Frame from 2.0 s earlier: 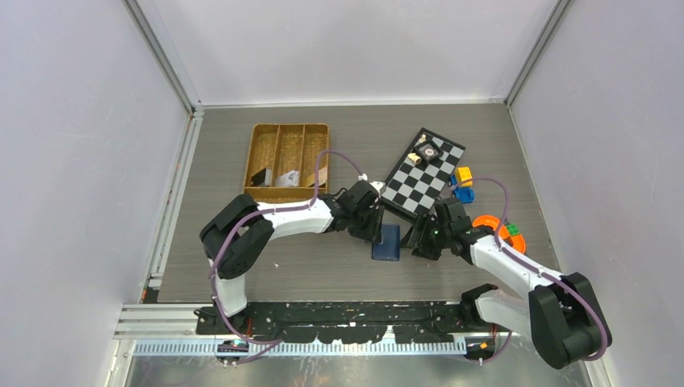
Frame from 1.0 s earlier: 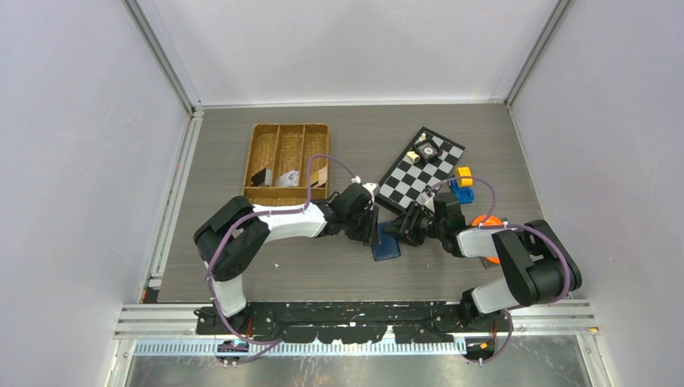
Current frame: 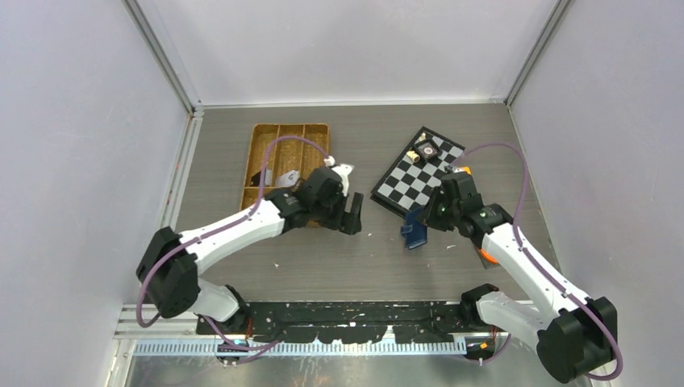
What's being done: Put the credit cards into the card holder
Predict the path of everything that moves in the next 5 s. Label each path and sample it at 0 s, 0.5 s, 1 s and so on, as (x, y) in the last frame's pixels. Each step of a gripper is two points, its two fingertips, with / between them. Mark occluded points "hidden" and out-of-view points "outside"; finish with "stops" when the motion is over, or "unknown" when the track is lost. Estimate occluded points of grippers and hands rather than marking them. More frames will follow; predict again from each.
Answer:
blue card holder: (415, 229) (401, 234) (387, 239) (378, 243) stops
robot's left gripper: (335, 219)/(359, 227) (291, 204)/(320, 211) (274, 206)/(305, 213) (274, 216)/(301, 219) (326, 242)/(350, 245) (347, 240)/(367, 240) (352, 240)/(372, 241) (361, 239)/(375, 241) stops
robot's right gripper: (419, 219)/(421, 220) (412, 224)/(416, 224) (377, 231)/(387, 229) (360, 219)/(383, 218) (391, 235)/(410, 237) (393, 236)/(401, 237) (396, 237)/(400, 238) (398, 239)/(399, 239) (390, 240)/(390, 240) (384, 240)/(384, 240) (383, 239)/(383, 239)

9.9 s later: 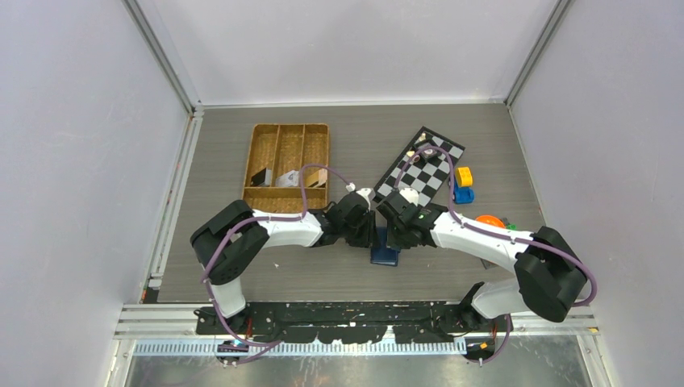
robot's left gripper: (373, 244)/(379, 245) (374, 244)/(379, 245) (374, 244)/(379, 245) (374, 244)/(379, 245) (374, 244)/(379, 245) (374, 244)/(378, 245) (374, 244)/(378, 245) (374, 244)/(378, 245) (374, 244)/(378, 244) (357, 241)/(374, 244) (304, 199)/(332, 197)
robot's right gripper: (391, 244)/(391, 244) (390, 243)/(390, 243) (389, 242)/(389, 242) (389, 242)/(389, 242) (388, 243)/(388, 243) (389, 243)/(389, 243) (389, 245)/(389, 245) (389, 246)/(389, 246) (385, 246)/(385, 246) (388, 230)/(398, 232) (429, 205)/(449, 214)

